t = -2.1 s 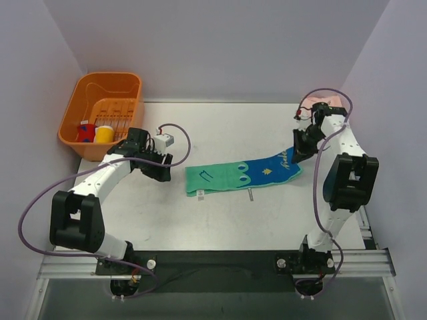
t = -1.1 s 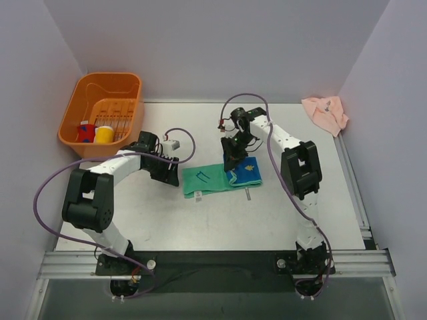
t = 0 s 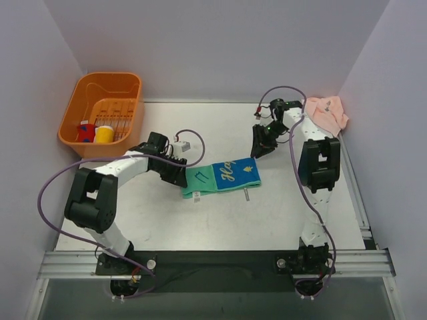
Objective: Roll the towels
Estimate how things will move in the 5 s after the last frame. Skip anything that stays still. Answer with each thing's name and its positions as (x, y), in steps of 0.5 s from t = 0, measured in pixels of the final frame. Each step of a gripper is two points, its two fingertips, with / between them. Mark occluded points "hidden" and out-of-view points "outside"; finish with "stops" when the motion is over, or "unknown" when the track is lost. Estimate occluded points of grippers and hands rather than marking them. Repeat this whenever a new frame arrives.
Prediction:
green and blue towel: (222, 177) (218, 175) (221, 172) (218, 177) (218, 179) (216, 177) (215, 177) (215, 186) stops
robot's left gripper: (181, 184)/(187, 186) (190, 157)/(194, 159) (185, 154)/(192, 156) (189, 172)/(195, 173) (185, 165)/(192, 173) (210, 201)/(211, 216) (214, 207)/(214, 214) (212, 225)/(212, 225) (211, 208)/(211, 208) (209, 195)/(209, 195) (209, 196)/(209, 196)
robot's right gripper: (251, 157)/(255, 158) (246, 196)/(251, 197) (247, 174)/(253, 175) (237, 199)/(242, 200) (241, 185)/(249, 187) (222, 192)/(226, 193) (223, 195)/(227, 196) (225, 185)/(229, 185) (222, 189)/(225, 189) (223, 191)/(226, 190) (227, 168)/(231, 168)

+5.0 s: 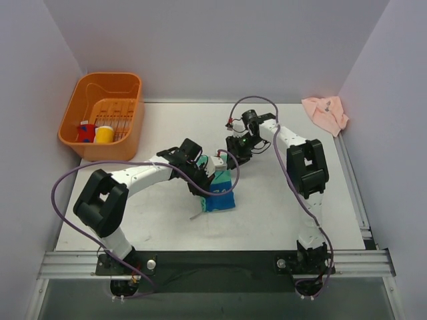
green and blue towel: (217, 183) (216, 181) (216, 179) (215, 179) (214, 179) (212, 178) (209, 179) (212, 189) (211, 187) (209, 188) (203, 185)
robot's left gripper: (209, 195)/(209, 195) (207, 188)/(207, 188) (206, 188)/(207, 188) (206, 187)/(208, 190) (187, 177)/(194, 186) (207, 192)/(210, 209) (209, 199)/(209, 201) (207, 208)/(207, 209) (208, 205)/(208, 206) (206, 205)/(206, 205) (201, 203)/(202, 203)
robot's right gripper: (226, 169)/(230, 169) (224, 177)/(228, 177) (234, 166)/(238, 168) (218, 187)/(222, 190) (218, 190)/(221, 192) (218, 191)/(221, 193) (219, 191)/(222, 192) (255, 163)/(263, 165) (244, 201)/(250, 190) (219, 211)/(219, 196) (210, 205)/(210, 199)

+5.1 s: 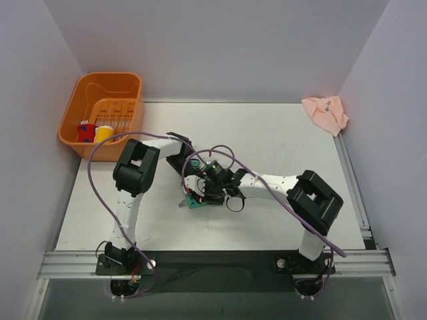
robot's left gripper: (199, 202)/(201, 203) (183, 166)/(187, 169) (163, 138)/(169, 142) (186, 174)/(187, 187) (201, 188)/(198, 201) (200, 194)/(199, 197) (198, 196)/(198, 199) (198, 192)/(198, 192) (197, 195)/(197, 195) (195, 194)/(195, 195) (182, 166)/(184, 168)
robot's right gripper: (208, 202)/(208, 200) (211, 204)/(211, 202) (206, 200)/(207, 199) (205, 199)/(206, 198) (205, 198)/(206, 198) (206, 194)/(209, 193) (238, 153)/(244, 150) (233, 192)/(239, 179) (208, 201)/(207, 185) (203, 195)/(202, 192) (206, 201)/(206, 198)

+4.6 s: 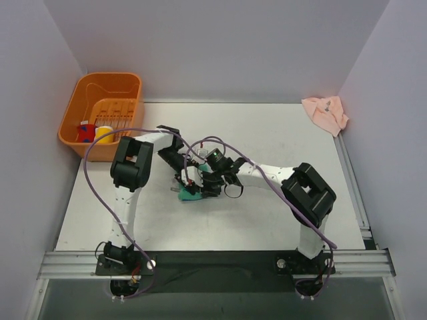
green and blue towel: (195, 183) (199, 190) (198, 191) (198, 193) (198, 194) (198, 195) (198, 192) (197, 191) (198, 191) stops
robot's left gripper: (194, 193)/(195, 193) (177, 159)/(180, 161) (162, 135)/(167, 139) (186, 172)/(188, 186) (196, 194)/(194, 206) (193, 202)/(193, 202) (194, 197)/(194, 197) (194, 193)/(194, 193) (194, 193)/(194, 193) (189, 189)/(191, 191) (158, 154)/(163, 159)
robot's right gripper: (203, 196)/(202, 192) (205, 201)/(205, 199) (203, 200)/(204, 199) (203, 203)/(204, 203) (203, 202)/(205, 203) (205, 192)/(210, 195) (226, 177)/(231, 177) (224, 196)/(229, 185) (204, 202)/(202, 187) (201, 195)/(201, 192) (206, 199)/(206, 197)

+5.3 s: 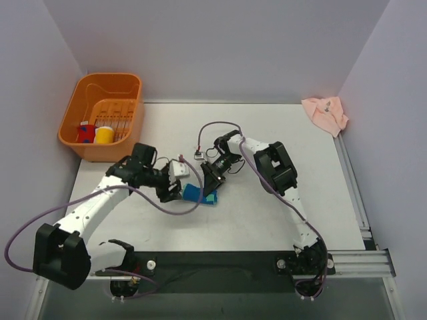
green and blue towel: (200, 195) (201, 194) (202, 193) (201, 189) (199, 189) (199, 189) (196, 190) (196, 191) (197, 191) (200, 187) (188, 172)
robot's left gripper: (180, 182)/(182, 196) (196, 188)/(194, 204) (198, 191)/(198, 195) (197, 190)/(197, 193) (195, 188)/(196, 192) (195, 188)/(196, 191) (193, 187)/(194, 194) (192, 187)/(192, 200) (197, 183)/(195, 197) (200, 185)/(199, 188) (189, 173)/(191, 177)
robot's right gripper: (204, 196)/(205, 196) (203, 196)/(205, 197) (204, 191)/(210, 194) (218, 184)/(228, 186) (212, 185)/(220, 188) (208, 184)/(216, 186) (206, 192)/(207, 192) (205, 192)/(207, 192) (206, 190)/(207, 191) (208, 185)/(210, 187) (221, 155)/(231, 165)

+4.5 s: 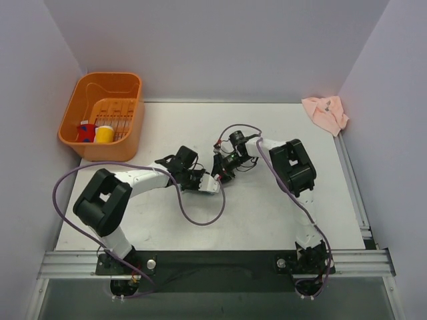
green and blue towel: (200, 187) (187, 171) (133, 96) (122, 108) (119, 111) (108, 108) (111, 109) (120, 122) (123, 130) stops
robot's left gripper: (201, 184)/(200, 188) (187, 170)/(189, 174) (138, 99)/(142, 100) (120, 109)/(124, 108) (119, 118)/(122, 116) (110, 113)/(114, 112) (105, 108)/(109, 106) (121, 127)/(126, 125) (124, 139)/(128, 138) (118, 139)/(132, 137) (106, 114)/(126, 114)
robot's right gripper: (209, 185)/(210, 186) (223, 153)/(233, 163) (235, 157)/(247, 165) (240, 161)/(254, 167) (249, 172)/(264, 175) (271, 178)/(288, 170) (272, 182)/(289, 174) (273, 183)/(290, 175) (275, 183)/(292, 174) (275, 178)/(292, 169) (274, 168)/(292, 161)

